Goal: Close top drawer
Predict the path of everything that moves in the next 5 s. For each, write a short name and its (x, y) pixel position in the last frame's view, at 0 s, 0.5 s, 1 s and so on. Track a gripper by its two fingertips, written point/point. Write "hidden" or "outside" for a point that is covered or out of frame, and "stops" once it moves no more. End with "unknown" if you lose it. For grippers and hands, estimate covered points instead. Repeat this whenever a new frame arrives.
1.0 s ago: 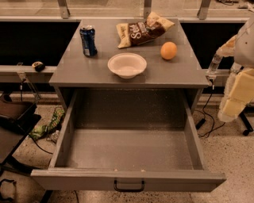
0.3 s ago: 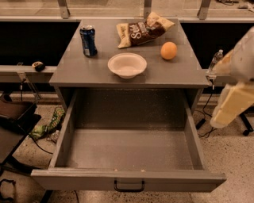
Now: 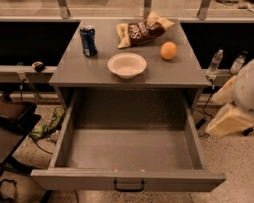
gray drawer with black handle: (129, 142) (129, 142) (129, 142) (129, 142) (129, 142) (129, 140) (129, 133) (129, 128) (129, 123) (129, 118) (129, 113)
robot gripper with yellow fingers: (212, 99)/(207, 130) (200, 143)/(199, 153) (192, 179)/(192, 182) (189, 201)/(190, 201) (189, 199)/(190, 201) (184, 191)/(184, 195) (171, 178)/(171, 182) (159, 166)/(159, 169) (148, 153)/(148, 157) (145, 143)/(145, 146) (147, 134)/(146, 137)

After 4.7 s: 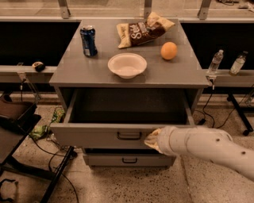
gray drawer with black handle: (129, 117) (129, 112) (129, 108) (129, 106) (129, 106) (129, 106) (129, 105) stops
robot gripper with yellow fingers: (145, 140)/(145, 143) (147, 131)/(147, 134) (148, 125)/(148, 128) (148, 122)/(148, 125) (148, 121)/(148, 124) (149, 120)/(146, 129) (150, 118)/(145, 131) (150, 117)/(145, 131) (151, 115)/(145, 131) (154, 131)/(153, 135) (169, 128)/(168, 132)

